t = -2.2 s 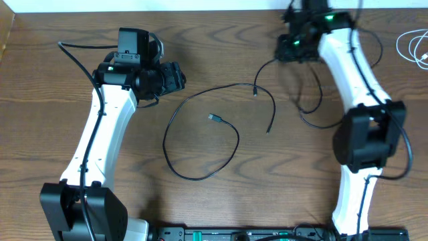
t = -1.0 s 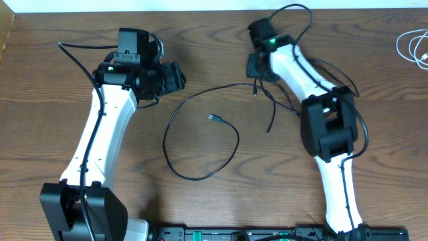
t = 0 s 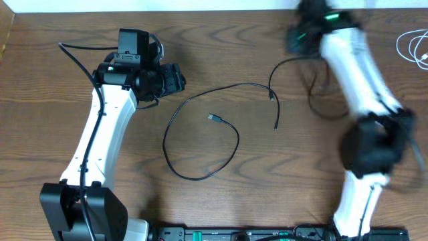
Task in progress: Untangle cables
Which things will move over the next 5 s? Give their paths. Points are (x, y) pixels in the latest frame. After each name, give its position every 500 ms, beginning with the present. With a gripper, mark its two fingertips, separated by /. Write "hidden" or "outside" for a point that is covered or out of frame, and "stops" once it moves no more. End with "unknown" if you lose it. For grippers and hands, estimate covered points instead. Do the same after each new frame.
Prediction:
long black cable: (322, 84) (355, 87) (370, 107) (383, 102) (383, 102) (383, 102) (395, 98) (407, 94) (410, 93) stops
robot's left gripper: (164, 87)/(184, 81) (164, 87)/(184, 81) (164, 87)/(184, 81) (164, 87)/(184, 81) (164, 87)/(184, 81) (164, 88)/(184, 82) (164, 88)/(184, 82) (164, 88)/(184, 82) (164, 88)/(184, 82) (164, 86)/(184, 80) (153, 82)/(172, 75)
robot's right gripper: (295, 46)/(295, 46) outside outside outside (305, 71)/(325, 75) (285, 91)/(300, 97) (290, 93)/(290, 93) (369, 45)/(369, 45) outside (419, 50)/outside (280, 50)/(309, 47)

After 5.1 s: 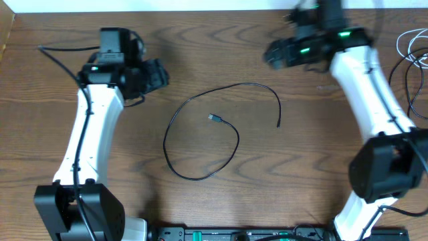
black cable with blue USB plug: (218, 127) (218, 127) (218, 127) (218, 126) (221, 120) (238, 97) (244, 92) (243, 94) (243, 94) (243, 93) (249, 94)
robot's left gripper: (145, 84)/(165, 76) (132, 91)/(151, 82) (132, 93)/(151, 83) stops
robot's right gripper: (260, 59)/(288, 53) (209, 119)/(220, 102) (211, 132)/(219, 117) (222, 132)/(230, 123) (237, 111)/(237, 111) (283, 68)/(283, 68) (280, 79)/(299, 78) (274, 85)/(291, 85) (276, 87)/(286, 88) (282, 90)/(285, 90) (293, 94)/(293, 94)

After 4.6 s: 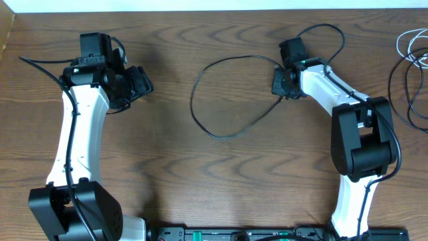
black cable with blue USB plug: (243, 93) (250, 94) (318, 92) (349, 94) (348, 99) (348, 102) (348, 102) (359, 102) (378, 108) (411, 142) (401, 129)
robot's right gripper: (283, 90)/(283, 90) (302, 86)/(302, 86) (427, 66)/(427, 66) outside outside (316, 44)/(346, 43) (293, 66)/(314, 62) (299, 70)/(299, 70) (399, 40)/(399, 40) outside outside

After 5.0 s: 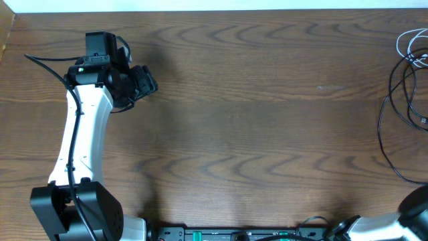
robot's left gripper: (136, 94)/(156, 84) (131, 96)/(160, 82) (131, 96)/(160, 82) (131, 96)/(160, 82) (131, 96)/(160, 82) (131, 96)/(160, 82) (131, 96)/(160, 82) (124, 99)/(155, 85) (107, 90)/(143, 82) (121, 123)/(158, 123) (123, 137)/(158, 138)
robot's right gripper: outside (349, 62)/(387, 60) (335, 99)/(374, 97) (319, 105)/(361, 92) (311, 131)/(351, 120) (308, 139)/(345, 130) stops

